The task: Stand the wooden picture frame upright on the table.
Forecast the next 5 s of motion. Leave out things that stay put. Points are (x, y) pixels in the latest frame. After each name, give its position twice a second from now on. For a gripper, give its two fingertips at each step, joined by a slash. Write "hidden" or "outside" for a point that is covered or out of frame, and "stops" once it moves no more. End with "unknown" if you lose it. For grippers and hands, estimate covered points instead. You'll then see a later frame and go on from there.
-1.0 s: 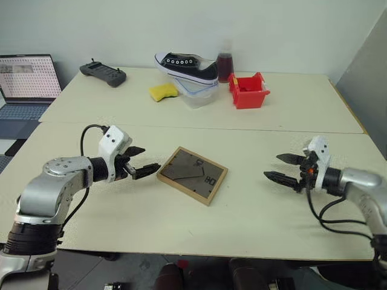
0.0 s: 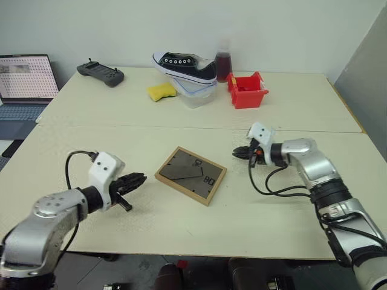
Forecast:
wooden picture frame: (192, 175) (198, 174) (206, 173) (208, 173) (208, 173) (199, 173) (197, 175) (195, 159) (194, 137) (195, 144) (191, 152)
left gripper: (144, 175)/(147, 178) (163, 175)/(166, 177) (183, 173)/(185, 175) (168, 178)/(171, 180) (175, 183)/(177, 183) (193, 183)/(196, 180) (200, 187)/(204, 185) (193, 173)/(196, 172) (193, 155)/(197, 152) (193, 161)/(196, 159) (187, 169)/(190, 166)
right gripper: (233, 150)/(232, 154) (227, 166)/(226, 168) (227, 180)/(226, 182) (244, 167)/(242, 169) (234, 168)/(233, 170) (221, 170)/(220, 172) (221, 170)/(220, 172) (224, 138)/(223, 141) (205, 125)/(193, 139) (210, 133)/(203, 149) (233, 126)/(224, 147)

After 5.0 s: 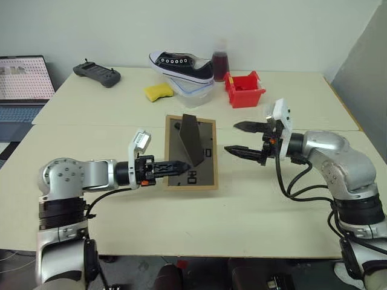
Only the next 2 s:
wooden picture frame: (191, 152) (195, 165) (201, 165) (206, 130) (209, 109)
left gripper: (187, 169)/(190, 166) (190, 179)/(194, 178) (196, 179)/(200, 178) (172, 161)/(185, 166) (158, 145)/(179, 158)
right gripper: (233, 126)/(224, 147) (223, 123)/(215, 148) (209, 139)/(210, 144) (208, 131)/(206, 135) (207, 127)/(202, 130)

